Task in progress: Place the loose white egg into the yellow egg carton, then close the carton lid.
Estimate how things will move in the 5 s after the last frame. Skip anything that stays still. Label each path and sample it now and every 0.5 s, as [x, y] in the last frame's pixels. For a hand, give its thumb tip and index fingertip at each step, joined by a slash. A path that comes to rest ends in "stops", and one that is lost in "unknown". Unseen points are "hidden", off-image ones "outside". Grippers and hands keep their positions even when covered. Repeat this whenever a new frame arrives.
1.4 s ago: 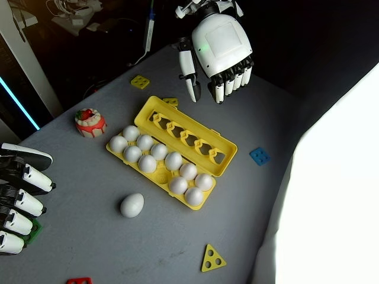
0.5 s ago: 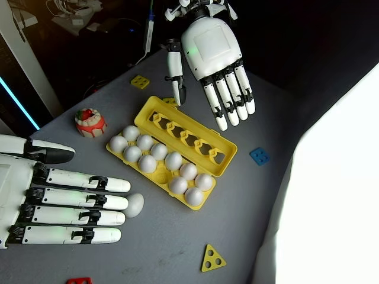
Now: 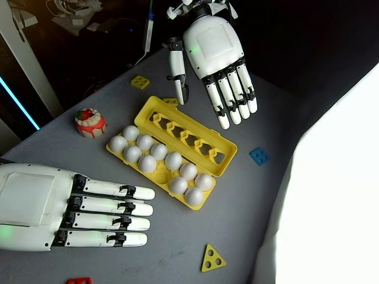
white egg: [132, 205] hidden hidden hidden [134, 202] [135, 202] [135, 201] [135, 200] [134, 199] hidden [130, 193]
left robot hand: [95, 186]/[155, 194] [103, 189]/[156, 196] [112, 191]/[157, 198] [118, 195]/[160, 203] [122, 200]/[163, 210] [123, 199]/[164, 209] [123, 197]/[165, 206] [121, 195]/[162, 204] [119, 192]/[160, 200] [116, 189]/[158, 198] [117, 189]/[157, 197]
right robot hand: [182, 105]/[227, 129] [177, 106]/[219, 132] [171, 108]/[211, 135] [170, 109]/[211, 136] [173, 108]/[216, 135] [174, 108]/[218, 133] [175, 107]/[219, 131] [174, 108]/[221, 130] [175, 108]/[223, 128] [173, 106]/[220, 125] [171, 106]/[218, 125]

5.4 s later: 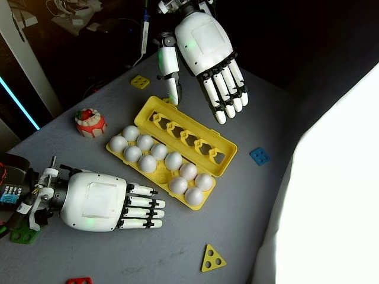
white egg: [131, 193] [131, 193] [131, 193] [135, 190] [150, 180] [158, 170] [161, 169] [166, 168] [170, 166] hidden [162, 174]
left robot hand: [119, 186]/[157, 193] [120, 186]/[156, 194] [121, 186]/[153, 194] [125, 182]/[156, 190] [139, 170]/[172, 182] [150, 159]/[180, 176] [156, 157]/[183, 177] [161, 156]/[187, 175] [165, 155]/[191, 172] [167, 148]/[201, 171] [167, 146]/[211, 183]
right robot hand: [176, 105]/[223, 124] [179, 104]/[226, 122] [179, 104]/[226, 122] [179, 104]/[226, 122] [179, 103]/[225, 122] [179, 103]/[224, 121] [180, 103]/[225, 120] [181, 102]/[226, 120] [182, 102]/[228, 120] [183, 102]/[229, 120] [185, 101]/[231, 118]

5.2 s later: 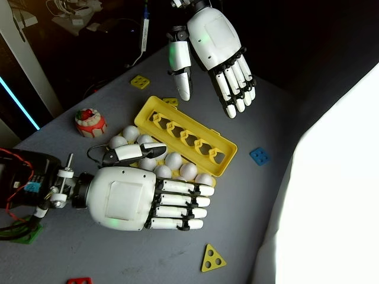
white egg: [162, 174] [162, 174] [162, 174] [162, 174] [162, 174] [162, 174] [162, 174] [160, 176] [157, 178] [156, 179] hidden
yellow egg carton: [172, 153] [172, 153] [172, 153] [172, 153] [172, 153] [172, 153] [172, 153] [171, 154] [170, 156] [163, 163] [159, 169]
left robot hand: [166, 148]/[214, 191] [130, 170]/[175, 209] [106, 176]/[155, 215] [82, 183]/[134, 220] [73, 185]/[127, 221] [74, 183]/[128, 218] [76, 181]/[129, 215] [76, 180]/[130, 213] [77, 179]/[131, 212] stops
right robot hand: [187, 101]/[233, 118] [196, 100]/[231, 117] [201, 103]/[226, 117] [207, 106]/[221, 117] [207, 111]/[216, 120] [203, 117]/[213, 124] [200, 124]/[209, 129] [199, 125]/[209, 132] [193, 123]/[206, 136] [154, 126]/[177, 145] [110, 137]/[140, 157]

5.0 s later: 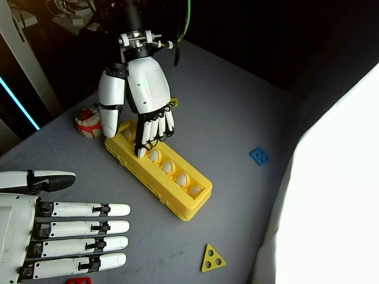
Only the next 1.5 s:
left robot hand: [76, 178]/[130, 209] [76, 176]/[131, 208] [76, 176]/[127, 209] [76, 176]/[121, 209]
right robot hand: [110, 137]/[140, 157] [109, 139]/[138, 158] [123, 134]/[153, 154] [140, 127]/[171, 147]

